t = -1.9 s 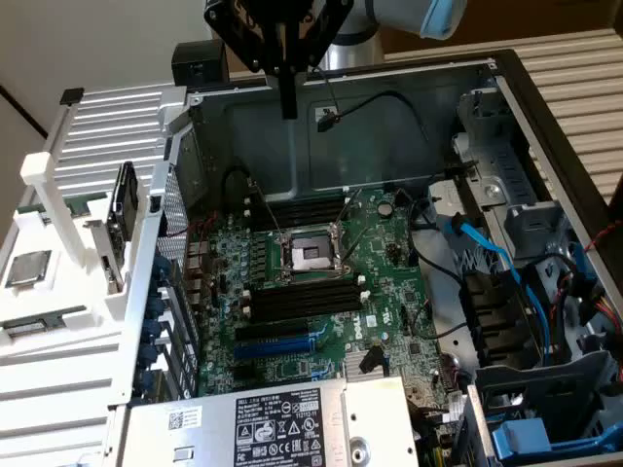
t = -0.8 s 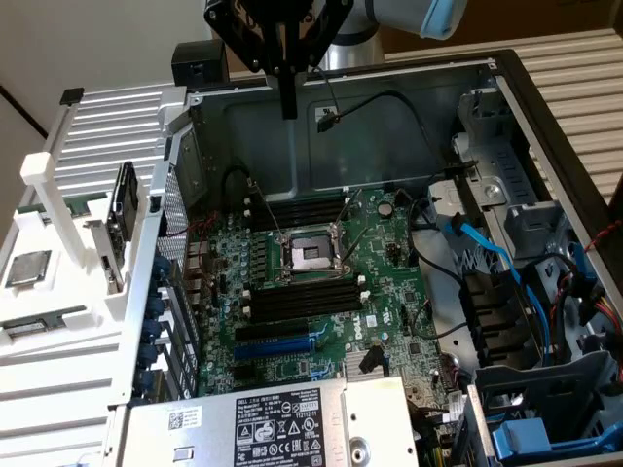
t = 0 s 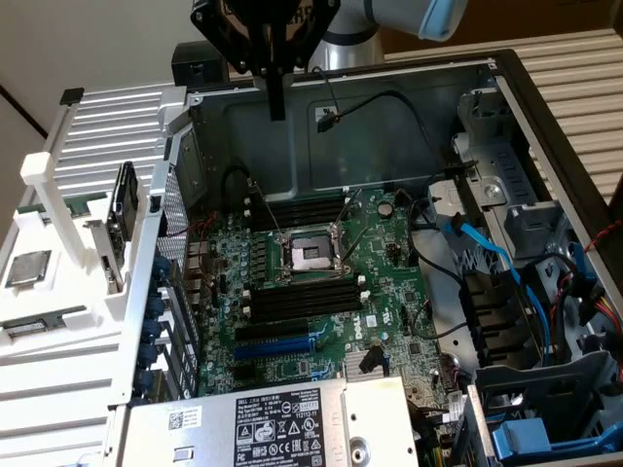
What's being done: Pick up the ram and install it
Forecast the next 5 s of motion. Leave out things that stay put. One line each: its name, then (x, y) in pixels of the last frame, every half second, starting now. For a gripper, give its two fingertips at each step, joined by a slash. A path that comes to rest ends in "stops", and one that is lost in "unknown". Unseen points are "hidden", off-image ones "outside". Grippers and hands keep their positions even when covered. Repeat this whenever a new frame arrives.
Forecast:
black robot gripper: (274, 120)/(282, 120) (257, 122)/(265, 122) (239, 124)/(247, 124) (222, 126)/(230, 125) (204, 128)/(212, 127) (181, 131)/(188, 130) (157, 134)/(165, 133) (133, 137)/(140, 136) (110, 140)/(117, 139) (86, 142)/(93, 141) (61, 146)/(69, 145)

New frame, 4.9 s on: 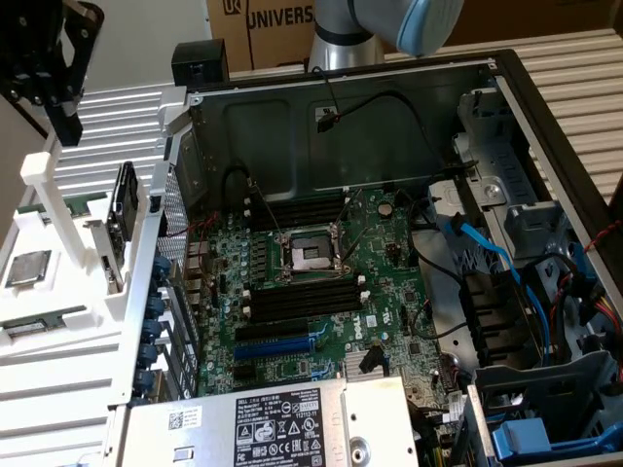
black robot gripper: (66, 145)/(74, 144) (43, 148)/(50, 147) (19, 151)/(27, 150) (5, 154)/(13, 153) outside outside outside outside outside outside outside

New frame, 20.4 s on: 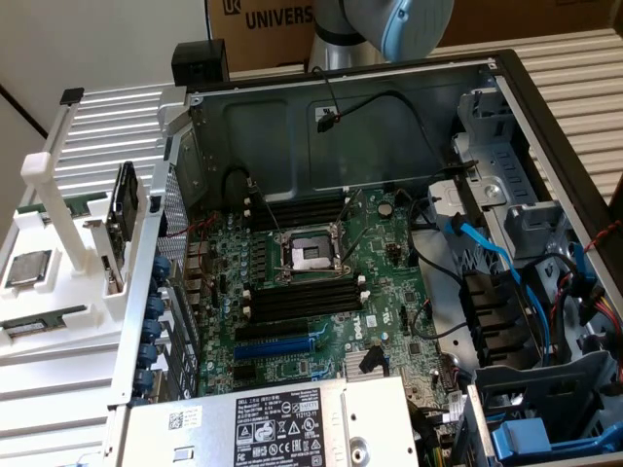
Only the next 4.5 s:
black robot gripper: outside outside outside (0, 275)/(3, 260) (2, 278)/(6, 263) (5, 281)/(9, 265) (8, 284)/(13, 269) (11, 288)/(16, 273) (13, 292)/(19, 277) (15, 296)/(20, 281)

